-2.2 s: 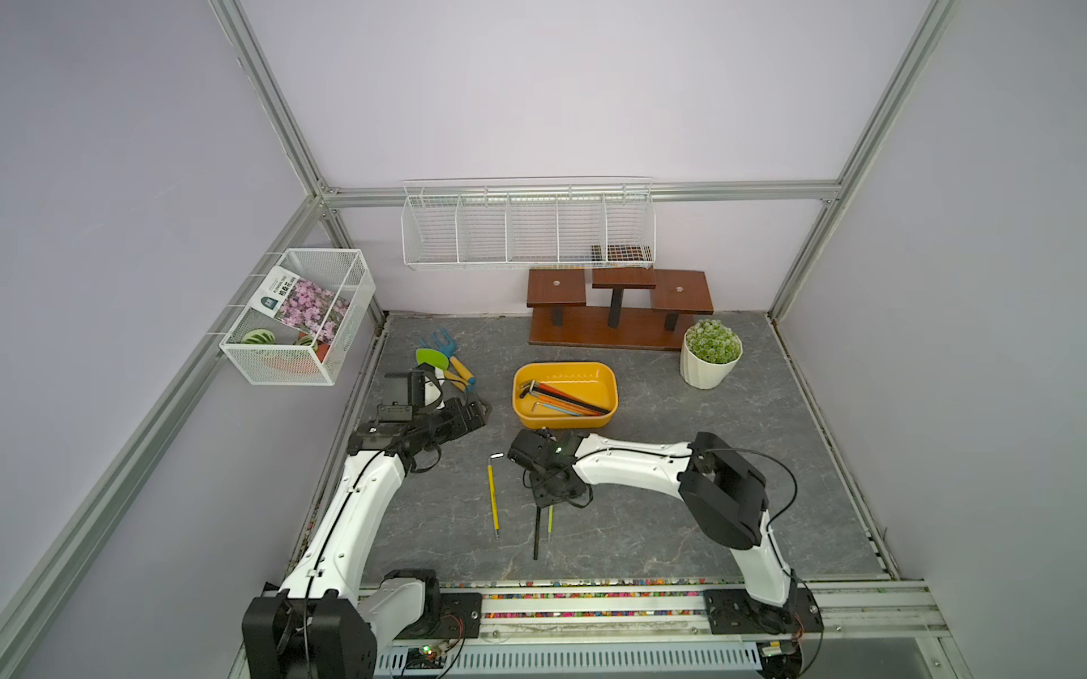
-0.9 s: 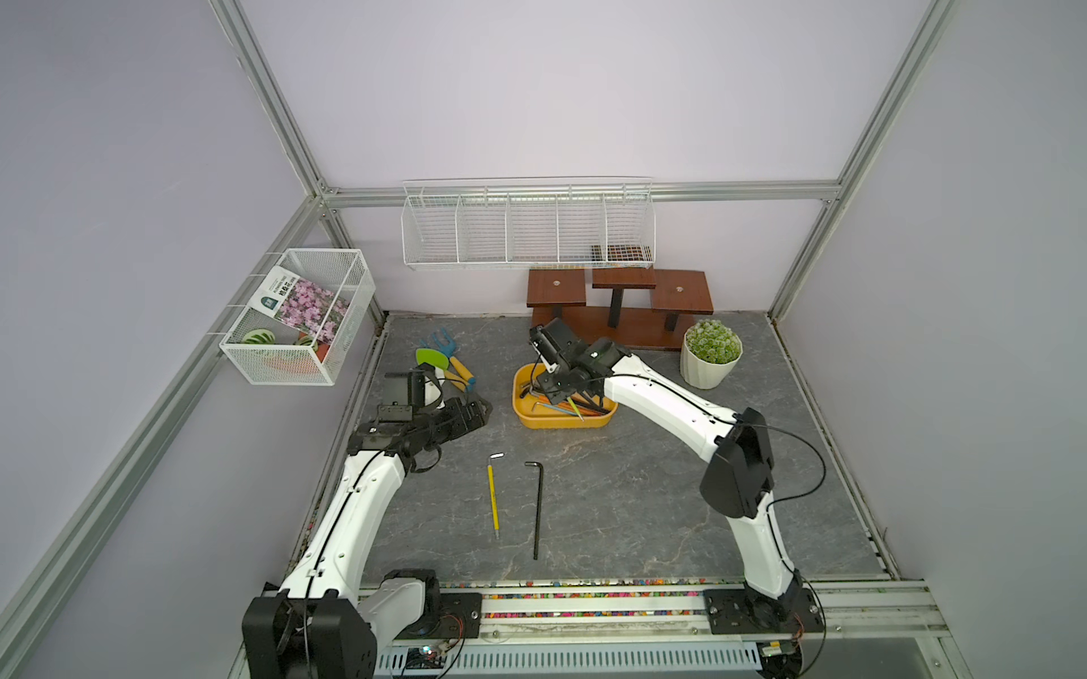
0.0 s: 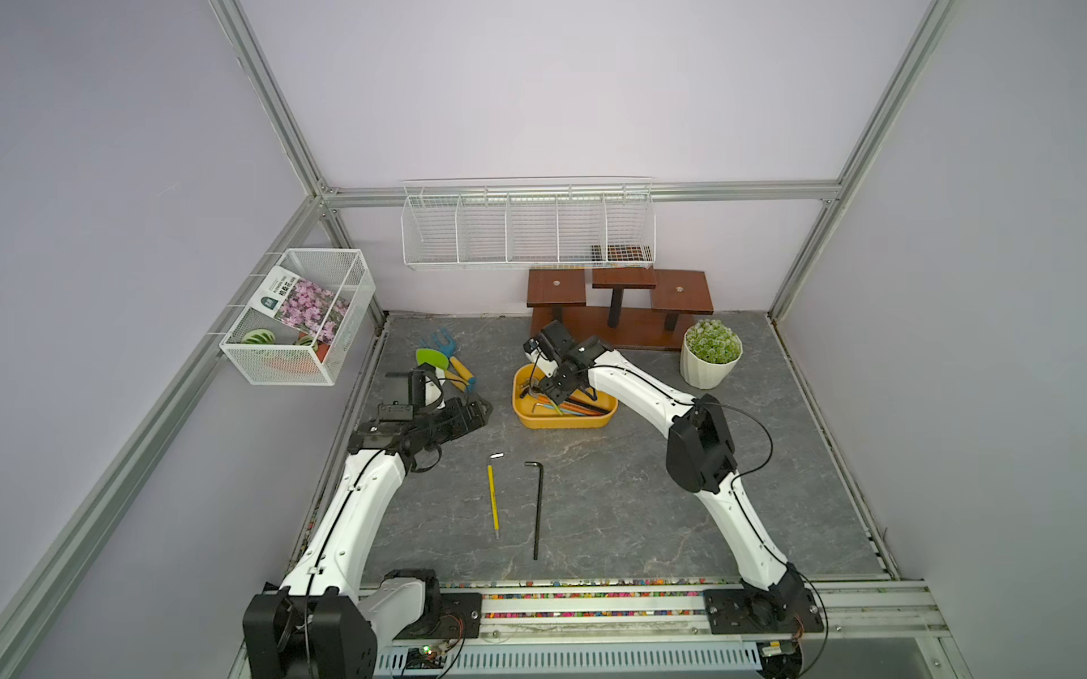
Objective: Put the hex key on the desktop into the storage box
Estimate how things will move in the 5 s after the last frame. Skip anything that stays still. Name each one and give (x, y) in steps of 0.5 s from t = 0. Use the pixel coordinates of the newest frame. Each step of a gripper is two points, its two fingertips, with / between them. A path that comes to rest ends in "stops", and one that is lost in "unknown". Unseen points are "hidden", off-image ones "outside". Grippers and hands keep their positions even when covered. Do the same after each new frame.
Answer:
long black hex key: (538, 508) (538, 508) (538, 508) (541, 507) (554, 497) (572, 447) (570, 403) (564, 396) (563, 398) hidden (564, 399)
robot's left gripper: (455, 426)/(491, 407) (449, 425)/(486, 407) (448, 424)/(485, 406) (447, 424)/(484, 405) (447, 424)/(484, 405) (447, 424)/(484, 405) (447, 424)/(484, 405) (447, 424)/(484, 406) (447, 425)/(485, 406) (432, 426)/(468, 403) (409, 430)/(443, 401)
robot's right gripper: (550, 392)/(562, 381) (555, 410)/(577, 403) (530, 493)/(552, 484) (529, 497)/(549, 490) (552, 486)/(555, 485) (566, 432)/(568, 431) (557, 372)/(560, 370) (558, 379)/(560, 377) (555, 382)/(561, 373) (546, 400)/(563, 389) (500, 481)/(518, 473)

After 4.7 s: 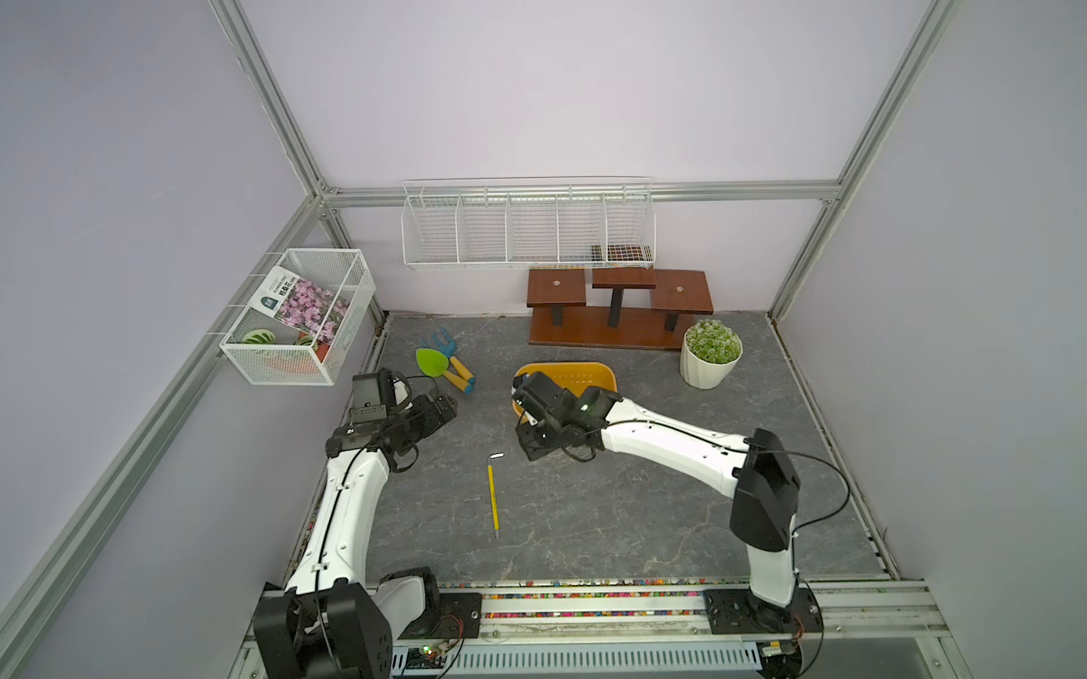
yellow hex key: (493, 494) (493, 494) (496, 493) (510, 472) (531, 438) (551, 404) stops
robot's left gripper: (421, 428)/(455, 402) (406, 430)/(439, 400) (402, 429)/(436, 399) (404, 429)/(437, 400) (419, 430)/(449, 401) (421, 430)/(451, 401) (420, 429)/(450, 400) (413, 411)/(451, 388) (395, 420)/(435, 397) (393, 422)/(435, 404) (393, 410)/(436, 394)
robot's right gripper: (521, 444)/(539, 434) (482, 493)/(501, 484) (486, 493)/(500, 488) (513, 481)/(516, 480) (544, 388)/(547, 386) (545, 389)/(547, 387) (550, 404)/(565, 385) (583, 401)/(619, 377) (660, 409)/(704, 401) (691, 405)/(736, 405) (714, 412)/(760, 416)

